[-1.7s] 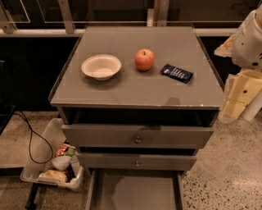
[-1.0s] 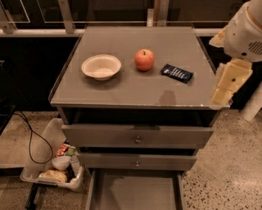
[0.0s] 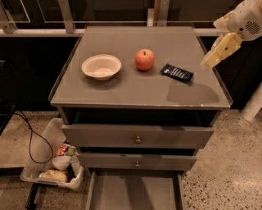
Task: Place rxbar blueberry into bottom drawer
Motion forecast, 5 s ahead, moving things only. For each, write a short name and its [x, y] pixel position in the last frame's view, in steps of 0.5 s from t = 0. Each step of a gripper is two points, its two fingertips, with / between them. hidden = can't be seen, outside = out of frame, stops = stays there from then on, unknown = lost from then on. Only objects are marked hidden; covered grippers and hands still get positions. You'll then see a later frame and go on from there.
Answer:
robot gripper with yellow fingers: [204, 68]/[214, 24] [202, 69]/[212, 26] [199, 73]/[211, 35] [196, 80]/[210, 49] [191, 85]/[203, 55] [184, 89]/[192, 59] [178, 91]/[186, 60] [175, 91]/[183, 61] [173, 88]/[180, 62] [173, 84]/[178, 67] [174, 81]/[175, 71]

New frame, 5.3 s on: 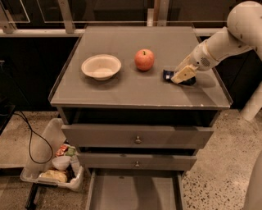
dark blue rxbar blueberry bar: [179, 78] [180, 78] [185, 78] [189, 85] [193, 93] [195, 102] [194, 114] [189, 144] [179, 161] [175, 162] [173, 162]
robot gripper with yellow fingers: [174, 81]/[175, 71] [174, 79]/[176, 71] [178, 75]/[179, 71] [182, 83]/[183, 78] [186, 90]/[187, 86] [188, 100]/[189, 95] [186, 113]/[187, 109] [182, 144]/[183, 139] [173, 162]/[174, 158] [169, 163]/[170, 159] [167, 163]/[168, 159]

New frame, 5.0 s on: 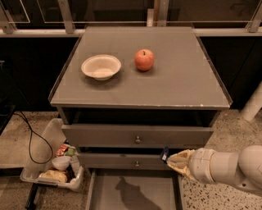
dark blue rxbar blueberry bar: [173, 162] [167, 171] [161, 183] [158, 187] [153, 185] [150, 187] [146, 188] [143, 190] [142, 188] stops
robot gripper with yellow fingers: [167, 163]/[168, 159] [162, 171]/[163, 168] [157, 183]/[158, 180] [154, 187]/[155, 183] [149, 185]/[150, 182] [146, 187]/[147, 184] [142, 189]/[143, 185] [139, 190]/[140, 187] [138, 189]/[139, 186] [138, 188]/[139, 185] [137, 190]/[140, 184]

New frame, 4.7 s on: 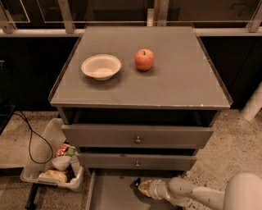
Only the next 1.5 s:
dark blue rxbar blueberry bar: [142, 188] [140, 190] [138, 191] [137, 192]
robot gripper with yellow fingers: [138, 188]/[140, 185] [137, 191]/[141, 183] [136, 193]/[142, 181] [135, 194]/[143, 180]

